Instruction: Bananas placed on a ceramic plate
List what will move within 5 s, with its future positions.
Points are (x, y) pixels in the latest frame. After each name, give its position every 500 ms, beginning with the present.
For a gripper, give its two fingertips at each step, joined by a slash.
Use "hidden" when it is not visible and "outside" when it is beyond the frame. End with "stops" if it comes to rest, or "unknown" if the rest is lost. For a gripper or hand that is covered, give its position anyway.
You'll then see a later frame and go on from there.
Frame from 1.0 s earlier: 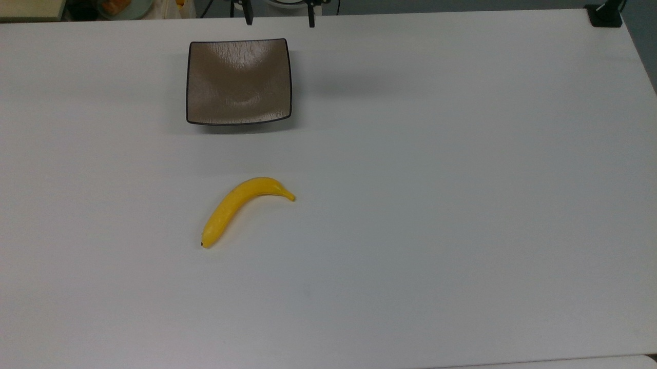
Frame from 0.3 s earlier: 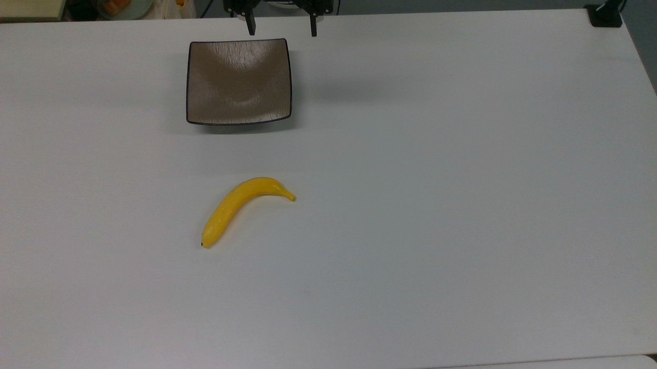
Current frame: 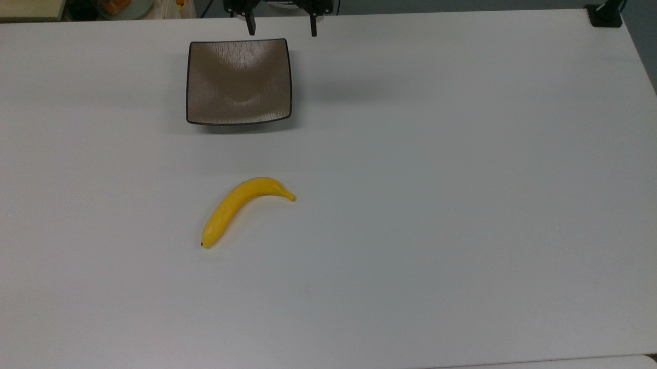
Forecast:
gripper: (254, 31)/(310, 32) (254, 32)/(310, 32) (241, 44)/(294, 48) (187, 73)/(233, 93) (171, 114)/(211, 138) (178, 151)/(216, 174) (196, 175)/(231, 198) (207, 191)/(242, 214) (214, 198)/(247, 219) (224, 207)/(237, 216) (218, 205)/(231, 214)

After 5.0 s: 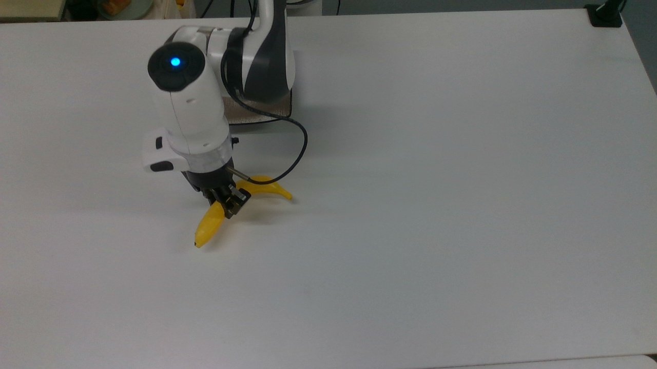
yellow banana: (236, 200) (230, 135) (239, 50) (238, 34) (234, 59) (230, 63) (232, 65) (234, 68) (239, 79) stops
gripper: (217, 205)/(231, 213) (209, 145)/(224, 153) (217, 59)/(234, 65) (218, 44)/(234, 50) (217, 68)/(231, 74) (213, 72)/(228, 77) (215, 73)/(229, 78) (215, 74)/(231, 80) (202, 67)/(240, 80) (185, 37)/(232, 50) outside/(264, 8)

